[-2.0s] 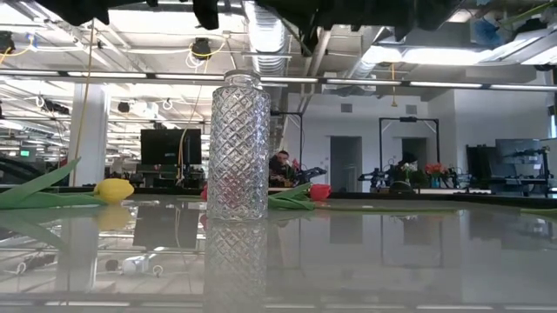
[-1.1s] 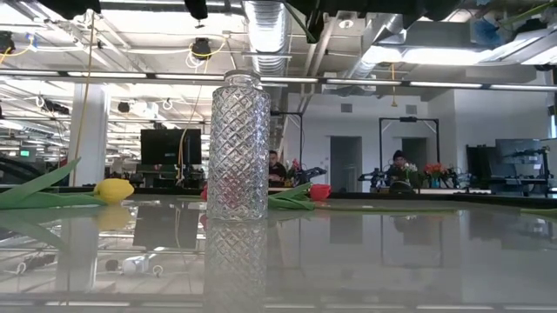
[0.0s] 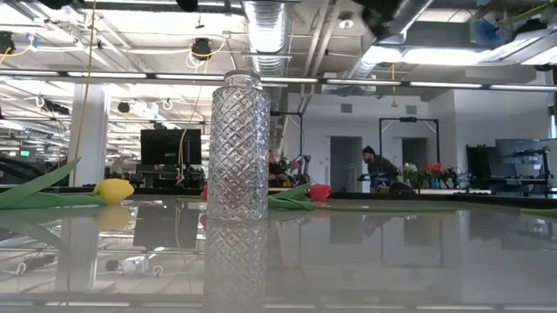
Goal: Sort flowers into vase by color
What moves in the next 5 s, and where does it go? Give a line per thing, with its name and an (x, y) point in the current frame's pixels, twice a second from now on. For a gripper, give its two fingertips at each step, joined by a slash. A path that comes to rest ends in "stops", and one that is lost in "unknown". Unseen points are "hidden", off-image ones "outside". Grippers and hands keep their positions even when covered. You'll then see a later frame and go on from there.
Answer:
robot's right gripper: outside outside outside/(426, 1) outside/(426, 2) outside/(427, 2) outside/(426, 1) outside/(428, 2) outside outside outside outside

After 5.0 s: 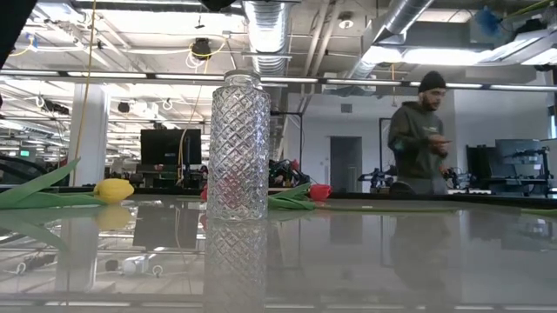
blue flowers: (515, 21) (515, 21) (515, 24) (508, 26) (493, 25) (482, 26) (480, 30) (483, 36) (483, 31) (483, 26) (483, 26)
robot's left gripper: outside outside outside outside outside outside outside outside outside (328, 47)/(327, 30) (160, 51)/(163, 41)

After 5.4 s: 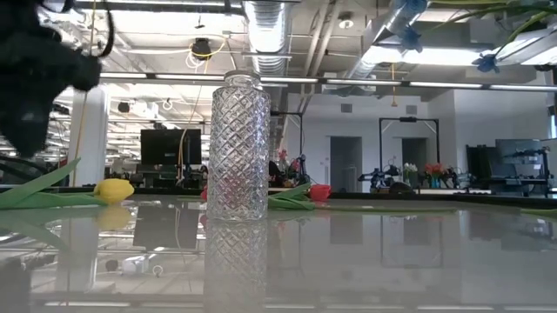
yellow tulip: (57, 193) (84, 177) (112, 161) (139, 144) (211, 58) (233, 35) (245, 41) (254, 53) (251, 60) (250, 59) (271, 50)
robot's left gripper: (29, 155)/(39, 150) outside (2, 209)/(4, 211) (126, 148)/(126, 148) outside outside outside outside outside (252, 10)/(252, 3) (212, 17)/(206, 3)

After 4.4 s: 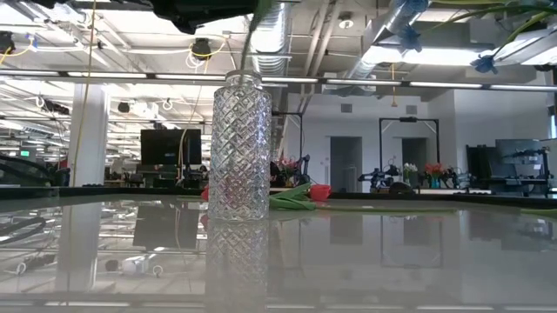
yellow tulip: (245, 61) (270, 50) (274, 47) stops
robot's left gripper: (259, 4)/outside (216, 13)/outside (210, 25)/(204, 11) (209, 29)/(203, 14) (207, 33)/(202, 18) (208, 34)/(204, 19) (212, 31)/(210, 19) (212, 33)/(212, 21) (210, 37)/(207, 30) (198, 72)/(193, 71) (196, 81)/(193, 79)

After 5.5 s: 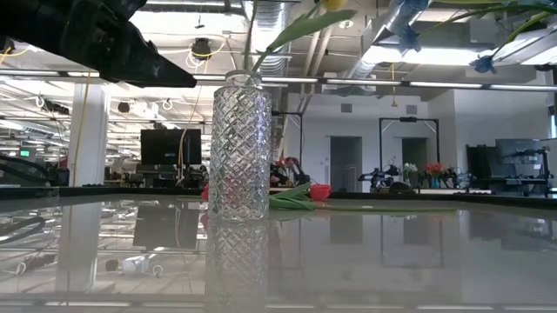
yellow tulip: (276, 45) (277, 45) (289, 37) (297, 31) stops
tulip with green leaves: (248, 42) (251, 54) (240, 54) (234, 54) stops
red tulip: (280, 194) (280, 194) (280, 194) (280, 194) (280, 194) (280, 194) (281, 190) (287, 170) (289, 139) (277, 62) (269, 18)
blue flowers: (483, 26) (483, 26) (483, 26) (483, 26) (486, 26) (499, 33) (510, 54) (512, 63) (513, 69) (510, 67) (509, 65)
robot's left gripper: (196, 81)/(193, 79) (196, 82)/(193, 79) (197, 81)/(194, 79) (216, 126)/(218, 123) (246, 176)/(248, 175) (252, 195)/(253, 195) (240, 199)/(239, 199) (235, 204)/(235, 204) (284, 127)/(284, 127) outside outside
robot's right gripper: outside outside outside outside outside outside/(420, 17) (417, 56)/(401, 63) (415, 81)/(398, 92) (441, 81)/(414, 93) (431, 82)/(407, 91) (428, 81)/(404, 90)

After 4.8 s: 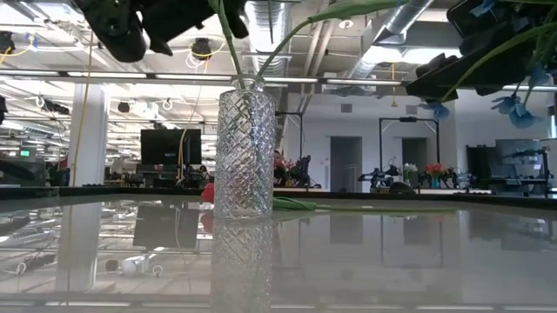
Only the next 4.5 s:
yellow tulip: (298, 30) (298, 30) (298, 30) (298, 30) (300, 32) (297, 33) (293, 34) (292, 36) (291, 36) (287, 38)
tulip with green leaves: (234, 54) (237, 54) (239, 54) (240, 54) (251, 53) (247, 50) (240, 49) stops
red tulip: (271, 21) (267, 21) (260, 31) (254, 39) (265, 46) (265, 51) (262, 54) (258, 55) (258, 50) (265, 47)
blue flowers: (509, 66) (508, 64) (506, 61) (506, 60) (506, 60) (506, 60) (505, 59) (502, 54) (500, 47) (500, 43)
robot's left gripper: outside outside outside outside outside outside (286, 13)/(286, 13) (284, 16)/(284, 15) (273, 23)/(273, 19) (235, 30)/(234, 26)
robot's right gripper: (429, 83)/(405, 92) (427, 78)/(403, 88) (427, 77)/(403, 87) (424, 71)/(401, 82) (424, 69)/(401, 80) (424, 70)/(401, 81) (424, 71)/(401, 81) (423, 67)/(400, 79) (416, 48)/(395, 65) (415, 44)/(395, 65)

